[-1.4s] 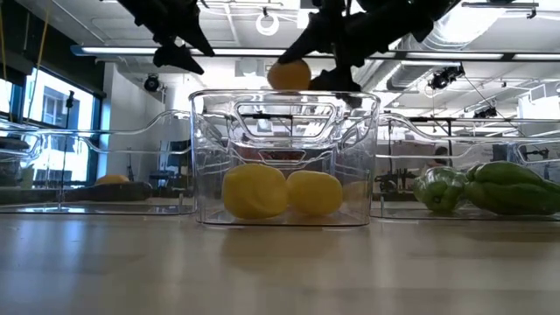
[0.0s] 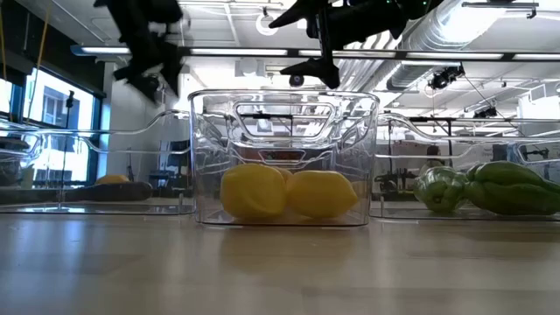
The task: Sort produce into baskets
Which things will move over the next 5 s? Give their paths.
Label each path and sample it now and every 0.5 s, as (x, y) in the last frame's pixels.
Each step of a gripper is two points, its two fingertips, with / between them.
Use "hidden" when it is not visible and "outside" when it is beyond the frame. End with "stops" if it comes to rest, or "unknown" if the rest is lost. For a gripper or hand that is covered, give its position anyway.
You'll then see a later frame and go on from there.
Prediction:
round yellow lemon: (112, 186) (112, 186) (112, 186) (112, 186) (123, 164) (141, 128) (158, 92) (244, 55) (293, 74) (293, 72) (303, 183)
robot's left gripper: (158, 108)/(176, 103) (124, 154)/(143, 160) (119, 164)/(138, 171) (112, 173)/(130, 184) (107, 183)/(124, 196) (121, 172)/(133, 179) (154, 103)/(169, 102) (241, 71)/(254, 58) (288, 94)/(301, 74) (287, 93)/(300, 67) (273, 75)/(281, 40)
robot's right gripper: (271, 29)/(281, 72) (276, 42)/(287, 80) (283, 66)/(298, 98) (286, 71)/(302, 102) (287, 73)/(303, 103) (289, 80)/(306, 107) (290, 88)/(313, 109) (297, 50)/(316, 73) (339, 12)/(354, 38) outside/(347, 26) outside/(354, 22)

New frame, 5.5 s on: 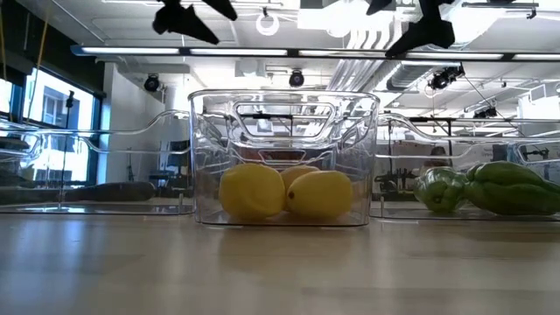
long dark cucumber: (110, 192) (110, 192) (110, 192) (110, 192) (110, 192) (110, 192) (114, 183) (135, 124) (145, 58) (89, 73) (101, 90)
robot's left gripper: (219, 42)/(234, 20) (193, 69)/(214, 52) (149, 136)/(167, 138) (133, 174)/(146, 180) (131, 187)/(145, 193) (120, 195)/(134, 202) (126, 197)/(134, 201) (169, 116)/(176, 113) (177, 45)/(182, 34) (120, 80)/(123, 71) (132, 84)/(138, 73)
robot's right gripper: (368, 19)/(387, 57) (369, 39)/(388, 74) (365, 43)/(388, 75) (362, 45)/(389, 76) (349, 55)/(378, 88) (351, 37)/(376, 73) (351, 33)/(376, 70) (351, 33)/(374, 64) (349, 32)/(370, 59) stops

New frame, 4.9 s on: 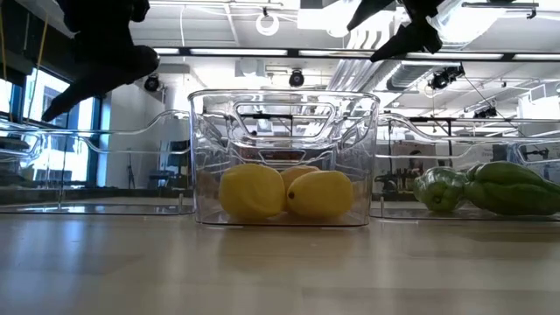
long dark cucumber: (102, 80) (98, 132) (94, 184) (93, 194) stops
robot's left gripper: (133, 82)/(139, 72) (125, 96)/(129, 80) (45, 80)/(50, 60) outside outside outside outside outside outside outside outside
robot's right gripper: (348, 31)/(370, 60) (348, 29)/(370, 60) (353, 37)/(375, 65) (362, 47)/(383, 73) (364, 50)/(384, 74) stops

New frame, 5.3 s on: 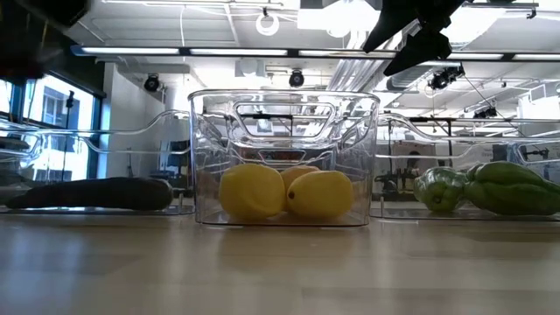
long dark cucumber: (10, 63) (106, 65) (125, 98) (136, 186) (134, 190) stops
robot's left gripper: outside (144, 77)/(149, 63) (158, 83)/(157, 73) (147, 92)/(144, 78) (98, 78)/(103, 44) outside outside outside outside outside outside
robot's right gripper: (366, 53)/(385, 74) (365, 52)/(386, 75) (363, 50)/(388, 77) (363, 49)/(388, 77) (363, 49)/(388, 77) (364, 50)/(388, 77) (361, 62)/(385, 86) (358, 78)/(382, 100) (355, 74)/(380, 97) stops

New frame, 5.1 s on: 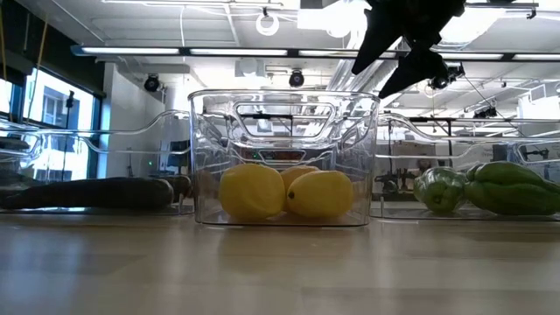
robot's right gripper: (355, 74)/(379, 97) (356, 75)/(380, 97) (356, 75)/(380, 97) (356, 75)/(380, 97) (356, 75)/(380, 97) (356, 75)/(380, 97) (355, 74)/(381, 98) (354, 74)/(381, 99) (351, 84)/(379, 107) (336, 57)/(361, 86) (336, 57)/(361, 86)

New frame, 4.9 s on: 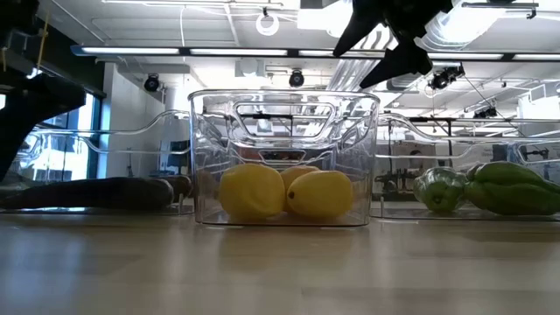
robot's left gripper: outside outside outside (227, 19)/(228, 13) (256, 145)/(273, 135) (268, 128)/(284, 119) (255, 135)/(275, 126) (242, 66)/(257, 49) (222, 52)/(237, 34) stops
robot's right gripper: (336, 57)/(361, 86) (337, 58)/(361, 87) (338, 59)/(363, 88) outside/(343, 25) (348, 25)/(371, 44) (355, 66)/(374, 73) (360, 80)/(383, 91) (437, 130)/(474, 126) (466, 173)/(507, 166) (461, 193)/(501, 190) (471, 206)/(511, 200)

